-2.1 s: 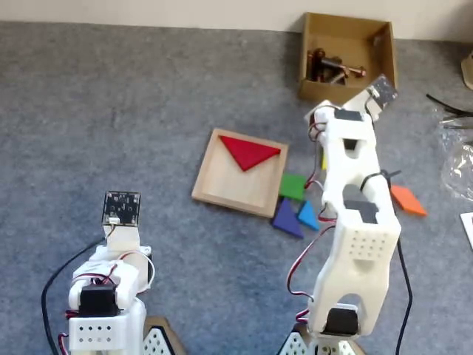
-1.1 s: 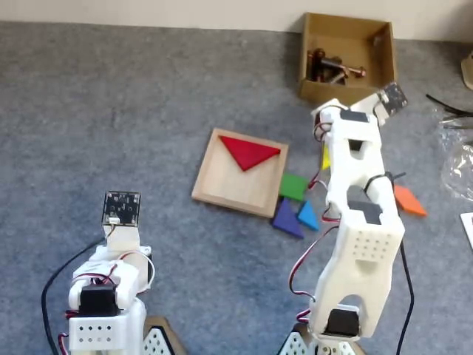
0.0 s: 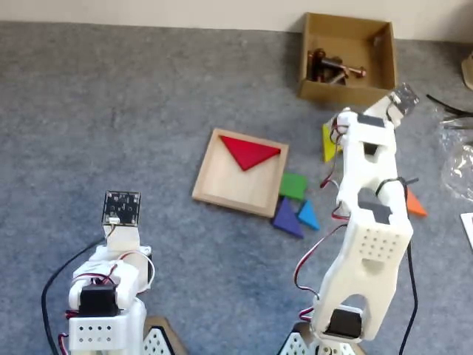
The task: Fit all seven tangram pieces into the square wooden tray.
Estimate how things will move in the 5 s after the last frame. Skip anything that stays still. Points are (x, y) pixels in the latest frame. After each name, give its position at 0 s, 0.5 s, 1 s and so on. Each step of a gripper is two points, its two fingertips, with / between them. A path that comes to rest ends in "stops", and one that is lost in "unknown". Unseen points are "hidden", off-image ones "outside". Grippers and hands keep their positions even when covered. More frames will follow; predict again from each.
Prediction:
yellow triangle: (338, 138) (333, 141) (333, 141) (333, 141) (336, 147) (341, 158) (345, 162) (350, 164) stops
right gripper: (347, 138)/(356, 146) (347, 149)/(360, 152) (353, 133)/(365, 135) (341, 126)/(354, 127) (337, 141)/(350, 138) (338, 156)/(350, 149) (339, 153)/(353, 146) (342, 144)/(360, 137) (345, 156)/(366, 147) (345, 159)/(367, 150) (344, 168)/(362, 158)

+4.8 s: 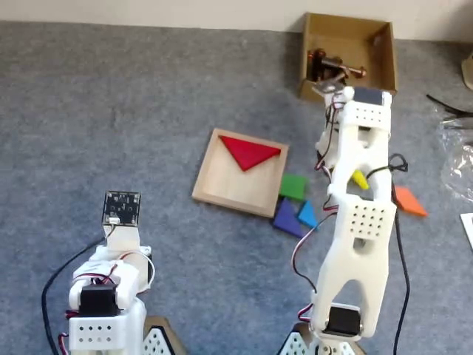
yellow triangle: (350, 166) (347, 168) (347, 166) (346, 162) (346, 160) (346, 157) (351, 151) (342, 142) (309, 152) (286, 166) (275, 172)
right gripper: (344, 167)/(364, 157) (343, 169)/(359, 160) (344, 167)/(357, 160) (347, 168)/(357, 162) (348, 169)/(358, 163) (348, 166)/(358, 160) (349, 156)/(359, 154) (338, 142)/(348, 144) (305, 152)/(315, 154) (281, 167)/(291, 168) (270, 173)/(280, 174)

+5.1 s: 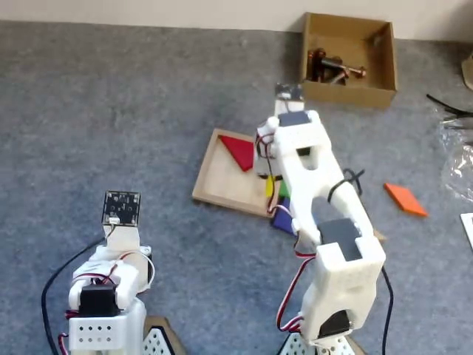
yellow triangle: (273, 174) (275, 179) (278, 184) (281, 188) (286, 189) (289, 189) (289, 189) (288, 189) (287, 189) stops
square wooden tray: (240, 173) (243, 176) (246, 178) (249, 181) (253, 184) stops
red triangle: (248, 152) (249, 154) (251, 157) (253, 160) (255, 162) stops
green square: (293, 186) (296, 187) (299, 187) (302, 188) hidden hidden (307, 188) (307, 188) hidden hidden hidden
purple triangle: (287, 220) (290, 222) (294, 223) (299, 224) (306, 226) stops
right gripper: (268, 175)/(278, 175) (271, 179)/(281, 181) (273, 184)/(283, 186) (276, 188)/(286, 190) (281, 189)/(291, 190) (283, 189)/(294, 189) (284, 187)/(294, 187) (283, 187)/(294, 187) (282, 188)/(293, 188) (280, 189)/(293, 189) (278, 183)/(293, 182)

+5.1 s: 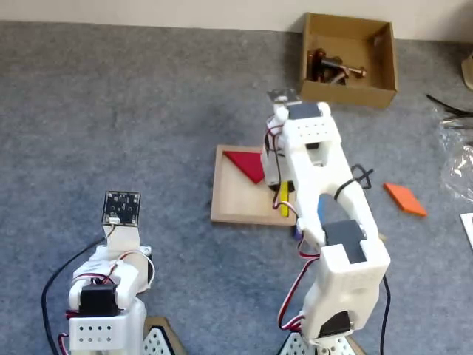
right gripper: (277, 182)/(293, 180) (265, 178)/(283, 175) (256, 174)/(274, 170) (255, 172)/(273, 167) (278, 169)/(297, 165) (302, 165)/(321, 162) (327, 164)/(346, 162) (360, 173)/(380, 170) (393, 182)/(413, 177) (396, 191)/(414, 184) (398, 201)/(415, 191)

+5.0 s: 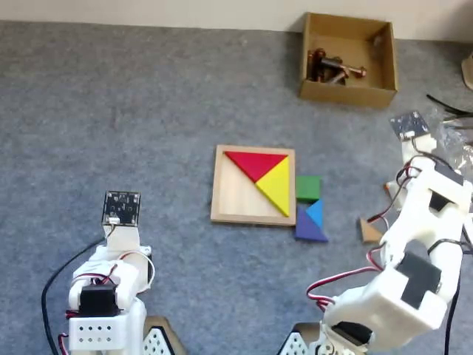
orange parallelogram: (405, 200) (404, 199) (401, 197) (379, 189) (356, 181) (302, 176) (249, 182) (234, 185) (231, 182) (230, 181) (233, 185)
right gripper: (398, 201)/(415, 191) (397, 206)/(410, 194) (396, 203)/(409, 192) (374, 196)/(387, 186) (352, 188)/(366, 179) (297, 184)/(311, 175) (244, 190)/(259, 182) (231, 194)/(245, 186) stops

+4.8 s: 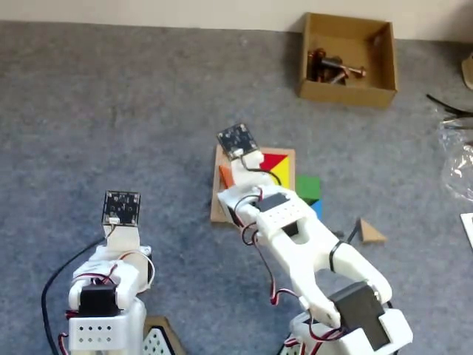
orange parallelogram: (232, 184) (234, 186) (236, 186) (236, 186) (236, 186) (236, 186) (236, 186) (234, 182) (231, 177) (229, 173) (228, 168)
right gripper: (228, 193)/(244, 184) (228, 194)/(248, 184) (238, 194)/(256, 185) (261, 194)/(276, 188) (260, 200)/(272, 195) (260, 202)/(268, 197) (256, 209)/(264, 203) (246, 204)/(254, 199) (238, 197)/(246, 192) (236, 192)/(243, 187) (234, 186)/(241, 181)

